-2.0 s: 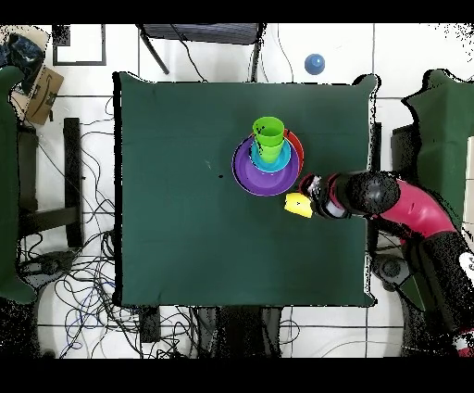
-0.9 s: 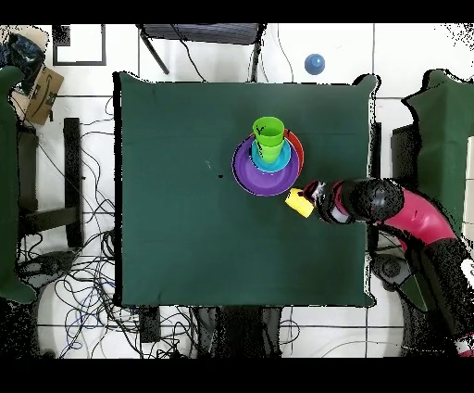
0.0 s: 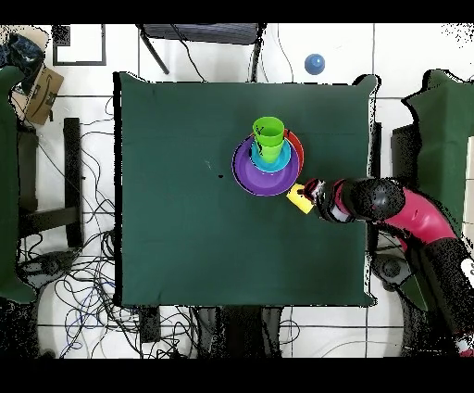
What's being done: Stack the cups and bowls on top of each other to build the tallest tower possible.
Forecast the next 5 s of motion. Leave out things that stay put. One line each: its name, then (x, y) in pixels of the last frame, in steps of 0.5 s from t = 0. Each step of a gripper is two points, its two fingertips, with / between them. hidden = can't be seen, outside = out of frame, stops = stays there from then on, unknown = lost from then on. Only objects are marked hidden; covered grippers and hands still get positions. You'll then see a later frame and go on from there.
yellow cup: (301, 199) (302, 198) (303, 198) (304, 198) (304, 198) (304, 198) (304, 198) (304, 198) (310, 195) (315, 195) (327, 199)
gripper: (301, 191)/(312, 199) (302, 191)/(312, 199) (310, 191)/(320, 199) (320, 191)/(330, 200) (319, 192)/(329, 200) (313, 194)/(323, 203) (304, 199)/(313, 207) (301, 202)/(310, 210) (305, 204)/(305, 204) (304, 202)/(304, 202) (315, 203)/(315, 203)

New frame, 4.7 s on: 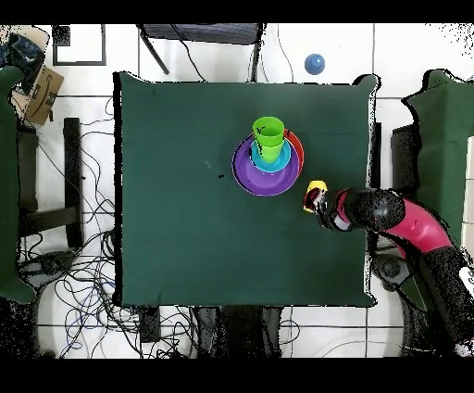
yellow cup: (315, 196) (334, 202) (346, 207) (349, 208) (348, 208) hidden hidden hidden hidden (231, 119) (239, 119)
gripper: (306, 202)/(306, 202) (324, 204)/(324, 204) (340, 205)/(340, 205) (343, 205)/(343, 205) (342, 205)/(342, 205) (338, 189)/(338, 189) (314, 173)/(314, 173) (266, 150)/(266, 150) (226, 126)/(226, 126) (218, 111)/(218, 111) (228, 112)/(228, 112)

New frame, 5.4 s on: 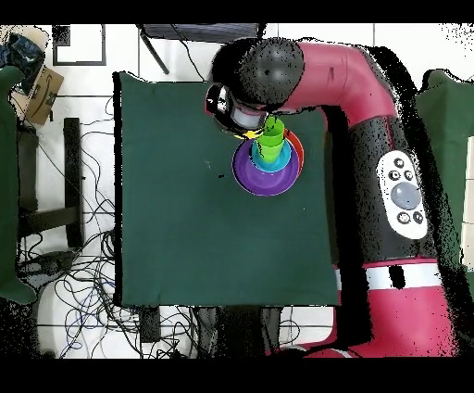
yellow cup: (248, 122) (249, 122) (258, 110) (262, 109) (261, 115) (261, 119) (263, 119) (266, 117) (267, 116) (268, 116) (276, 113)
gripper: (235, 114)/(235, 114) (237, 112)/(237, 112) (245, 101)/(245, 101) (249, 99)/(249, 99) (248, 106)/(248, 106) (247, 112)/(247, 112) (251, 112)/(251, 112) (255, 107)/(255, 107) (256, 107)/(256, 107) (256, 107)/(256, 107) (262, 104)/(262, 104)

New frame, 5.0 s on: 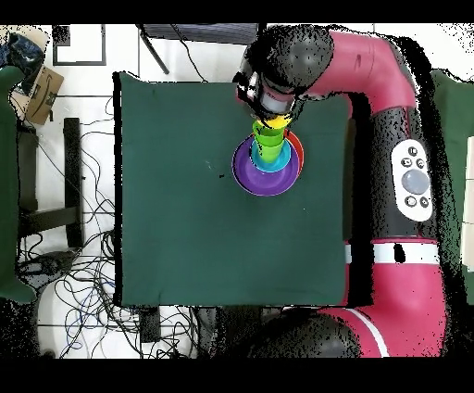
yellow cup: (276, 113) (280, 114) (283, 117) (285, 114) (286, 111) (285, 114) (282, 117) (275, 126) (267, 136) stops
gripper: (262, 104)/(262, 104) (267, 104)/(267, 104) (269, 111)/(269, 111) (273, 105)/(273, 105) (274, 103)/(274, 103) (273, 105)/(273, 105) (270, 109)/(270, 109) (261, 118)/(261, 118) (253, 128)/(253, 128) stops

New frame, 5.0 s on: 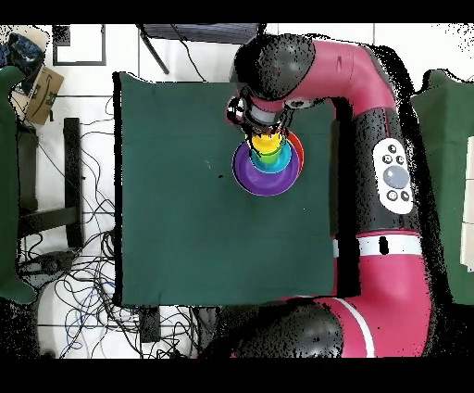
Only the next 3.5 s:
yellow cup: (266, 139) (264, 144) (260, 152) (259, 159) (261, 155) (267, 143) stops
green cup: (267, 145) (265, 147) (262, 153) (261, 158) (262, 155) (267, 147) stops
gripper: (251, 131)/(251, 131) (251, 133)/(251, 133) (245, 143)/(245, 143) (244, 152)/(244, 152) (247, 148)/(247, 148) (242, 137)/(257, 143) (244, 131)/(260, 137) (247, 126)/(263, 132)

